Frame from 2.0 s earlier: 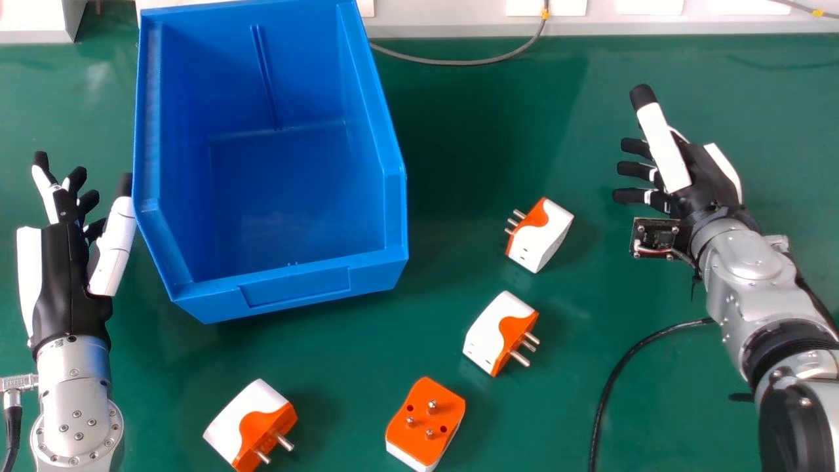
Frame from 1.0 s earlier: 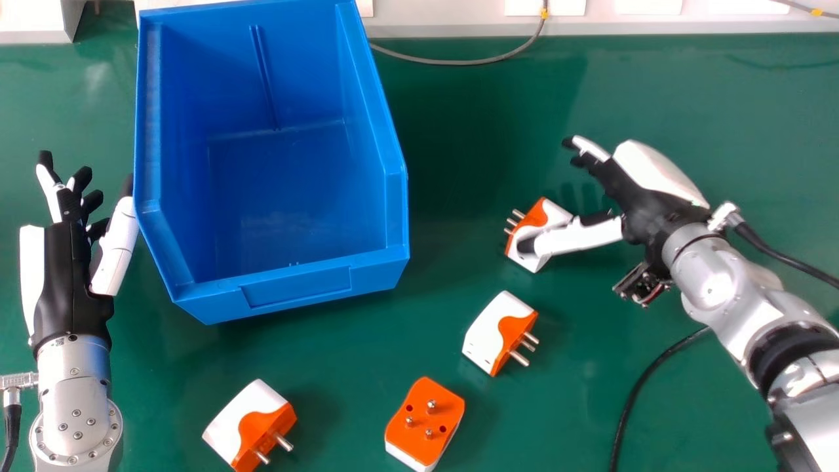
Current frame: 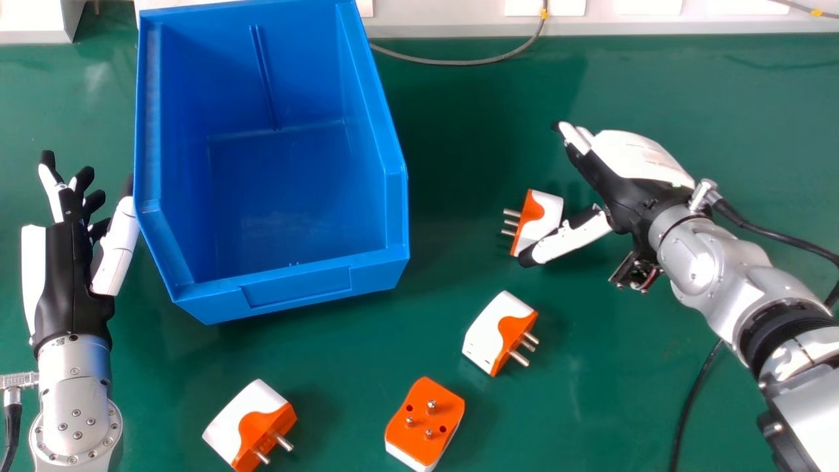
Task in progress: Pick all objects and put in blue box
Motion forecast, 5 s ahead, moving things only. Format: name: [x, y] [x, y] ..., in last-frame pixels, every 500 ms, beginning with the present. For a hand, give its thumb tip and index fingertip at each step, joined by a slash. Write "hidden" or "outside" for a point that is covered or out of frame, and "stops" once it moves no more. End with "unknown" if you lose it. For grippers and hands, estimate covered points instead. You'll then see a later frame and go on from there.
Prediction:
white and orange plug adapter: [535, 226] [535, 226] [535, 226] [536, 227] [538, 229] [539, 232] [540, 218] [540, 191] [540, 165] [500, 109] [454, 77]
left robot hand: [132, 177]/[47, 155] [133, 177]/[48, 155] [133, 177]/[48, 155] [134, 177]/[48, 155] [134, 177]/[48, 155] [134, 177]/[48, 155] [134, 177]/[48, 155] [134, 177]/[48, 155] [134, 177]/[48, 155] [140, 181]/[57, 156] [147, 184]/[64, 157]
right robot hand: [523, 260]/[554, 126] [525, 271]/[540, 137] [526, 283]/[526, 148] [526, 288]/[518, 163] [525, 285]/[517, 184] [524, 282]/[517, 205] [520, 265]/[516, 197] [516, 240]/[516, 169] [511, 215]/[515, 142] [460, 163]/[466, 79] [407, 135]/[413, 45]

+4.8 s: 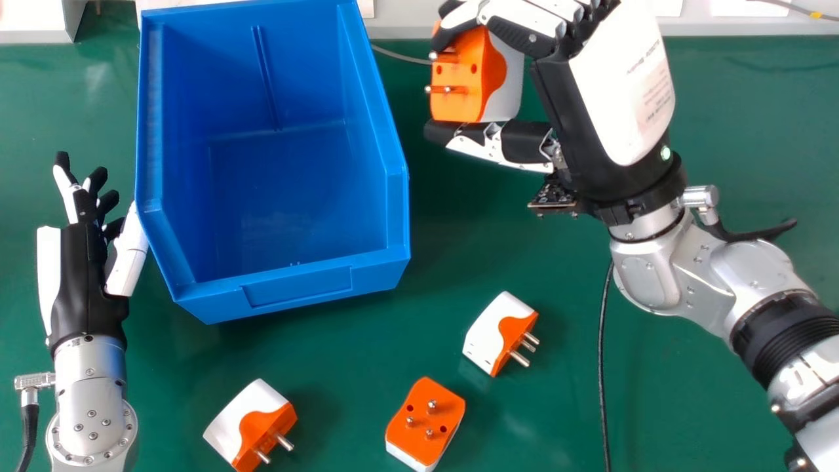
white and orange plug adapter: [476, 75] [421, 81] [317, 82] [266, 96] [286, 115] [287, 113] [288, 110] [286, 108] [290, 120] [306, 153] [323, 185]
left robot hand: [144, 184]/[62, 156] [152, 185]/[68, 157] [152, 185]/[68, 157] [143, 181]/[59, 160] [118, 169]/[38, 169] [111, 158]/[28, 171] [131, 156]/[30, 163] [143, 156]/[31, 159] [143, 162]/[29, 161] [143, 170]/[23, 167] [143, 179]/[17, 172]
right robot hand: [430, 131]/[437, 42] [374, 142]/[379, 49] [290, 145]/[263, 60] [259, 158]/[213, 82] [289, 176]/[243, 105] [292, 176]/[245, 103] [293, 172]/[244, 97] [292, 170]/[241, 93] [296, 176]/[238, 83] [312, 192]/[242, 62] [327, 209]/[246, 41]

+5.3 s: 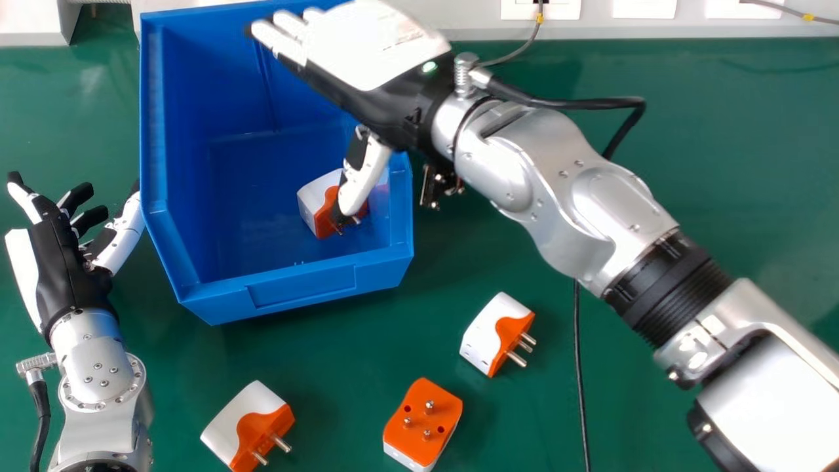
left robot hand: [143, 184]/[13, 176] [142, 189]/[9, 178] [142, 195]/[4, 181] [142, 201]/[0, 184] [132, 198]/[0, 199] [125, 194]/[0, 199] [121, 191]/[0, 199] stops
right robot hand: [337, 219]/[249, 29] [362, 176]/[319, 19] [387, 133]/[389, 10] [412, 90]/[459, 0] [540, 203]/[552, 0] [499, 362]/[481, 190] [481, 375]/[468, 206] [480, 375]/[461, 230] [478, 375]/[453, 254] [477, 374]/[449, 275] [475, 368]/[457, 287]

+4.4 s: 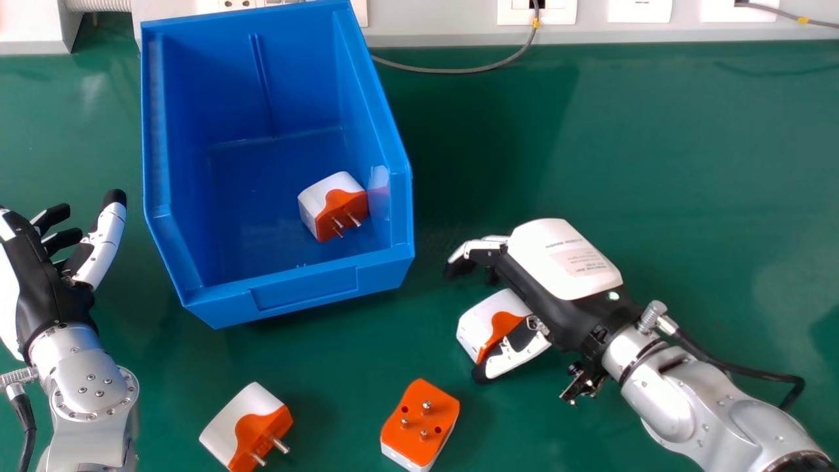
white and orange plug adapter: [496, 328] [496, 326] [502, 310] [502, 305] [502, 305] [497, 302] [495, 300] stops
right robot hand: [477, 375]/[447, 273] [475, 369]/[455, 285] [474, 339]/[467, 266] [468, 305]/[468, 238] [461, 288]/[465, 225] [471, 330]/[456, 230] [468, 356]/[454, 203] [475, 368]/[458, 198] [488, 377]/[458, 219] [493, 376]/[452, 234] [498, 375]/[446, 250]

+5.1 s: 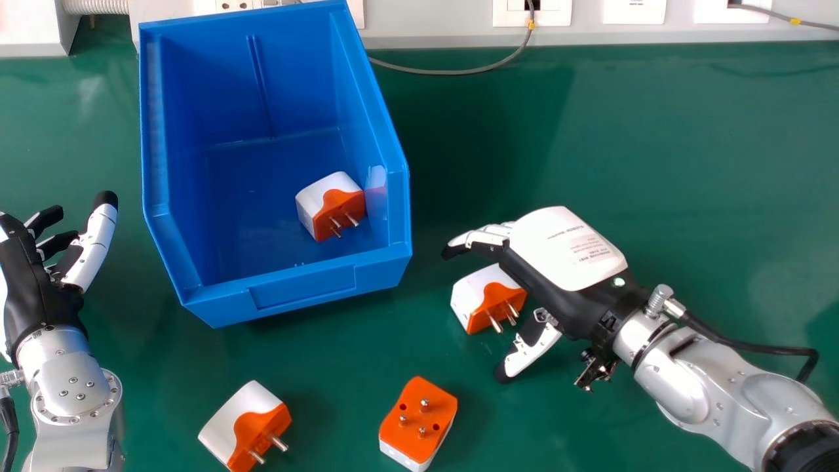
white and orange plug adapter: [489, 299] [492, 305] [494, 307] [492, 287] [490, 250] [479, 234] [449, 231] [383, 207] [292, 193] [259, 155] [269, 134]
right robot hand: [499, 375]/[444, 253] [495, 368]/[458, 269] [491, 360]/[468, 279] [484, 340]/[468, 258] [470, 303]/[470, 220] [453, 287]/[458, 204] [426, 285]/[426, 201] [370, 262]/[354, 180] [301, 247]/[255, 170] [279, 209]/[217, 133] [294, 188]/[229, 110]

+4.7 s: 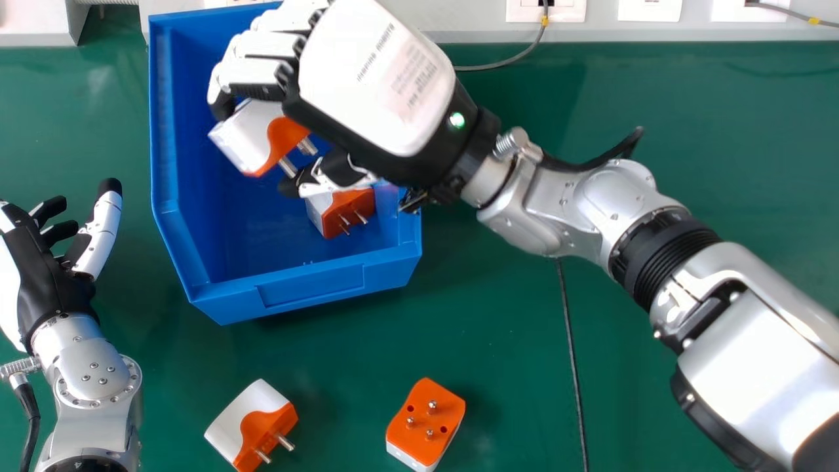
white and orange plug adapter: [333, 205] [333, 205] [333, 205] [334, 193] [333, 185] stops
white and orange plug adapter: [261, 134] [275, 135] [289, 136] [286, 196] [273, 217] stops
right robot hand: [283, 187]/[219, 110] [301, 188]/[236, 110] [319, 189]/[254, 110] [325, 198]/[212, 58] [325, 206]/[190, 11] [369, 276]/[234, 77] [423, 361]/[291, 169] [478, 447]/[348, 262] [485, 469]/[356, 311] [485, 471]/[362, 352] [482, 471]/[381, 396]

